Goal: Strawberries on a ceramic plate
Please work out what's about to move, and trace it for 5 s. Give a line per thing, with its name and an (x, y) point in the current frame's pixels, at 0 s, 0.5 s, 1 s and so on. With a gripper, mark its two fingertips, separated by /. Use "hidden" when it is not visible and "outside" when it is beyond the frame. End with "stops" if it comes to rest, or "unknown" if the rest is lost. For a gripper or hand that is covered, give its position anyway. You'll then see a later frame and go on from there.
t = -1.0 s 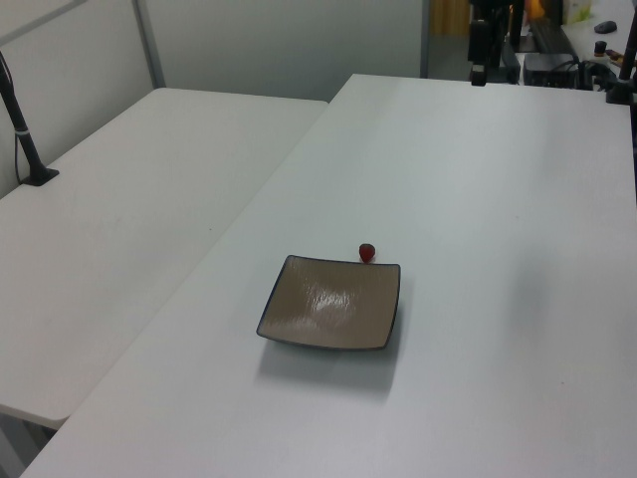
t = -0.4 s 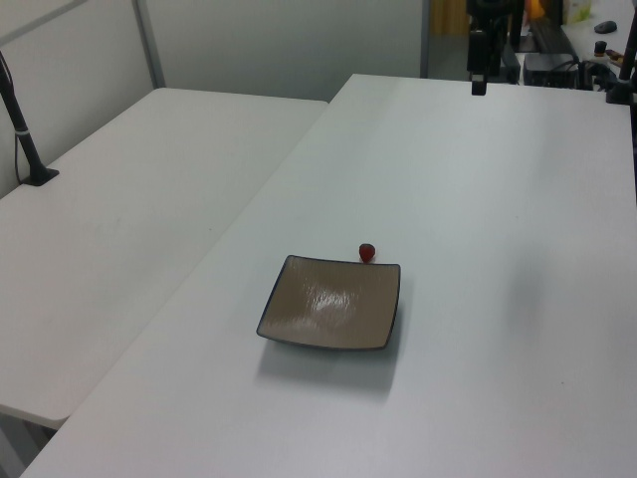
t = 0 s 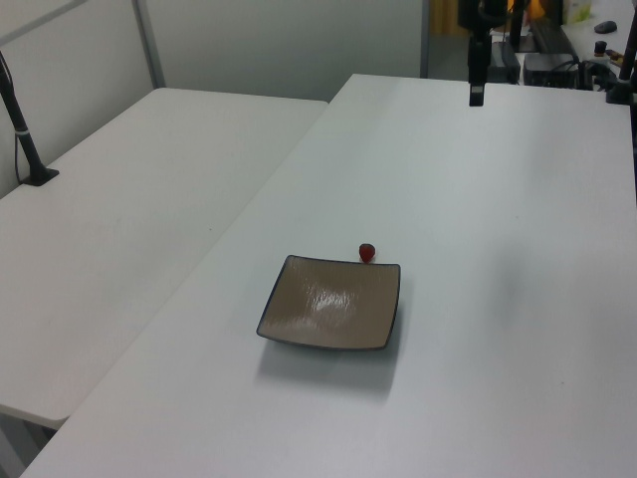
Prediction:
red strawberry: (367, 253) (367, 253) (367, 253) (367, 253) (367, 253) (367, 253) (367, 253) (367, 253) (371, 236) (380, 197) (416, 133)
gripper: (479, 87)/(476, 106) (438, 117)/(452, 136) (405, 162)/(419, 184) (387, 195)/(400, 219) (375, 218)/(388, 243) (368, 235)/(382, 261) (368, 242)/(382, 268) (366, 251)/(373, 266) (364, 250)/(368, 260) (372, 211)/(376, 221) (418, 135)/(421, 144)

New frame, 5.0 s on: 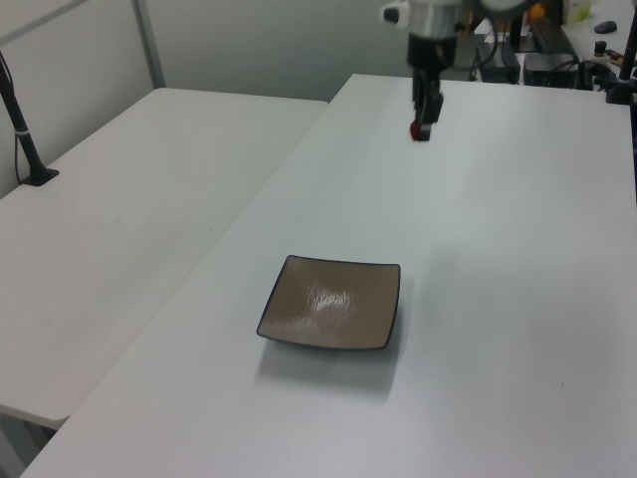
red strawberry: (418, 130) (430, 119) (395, 163) (355, 219) (337, 263) (334, 294) (331, 313) (325, 314) stops
gripper: (419, 133)/(422, 142) (436, 116)/(437, 124) (405, 160)/(400, 169) (360, 220)/(352, 229) (344, 263)/(337, 273) (339, 286)/(331, 296) (342, 276)/(323, 302) (372, 204)/(350, 226) (452, 105)/(427, 124) (504, 66)/(486, 85) (483, 66)/(473, 84)

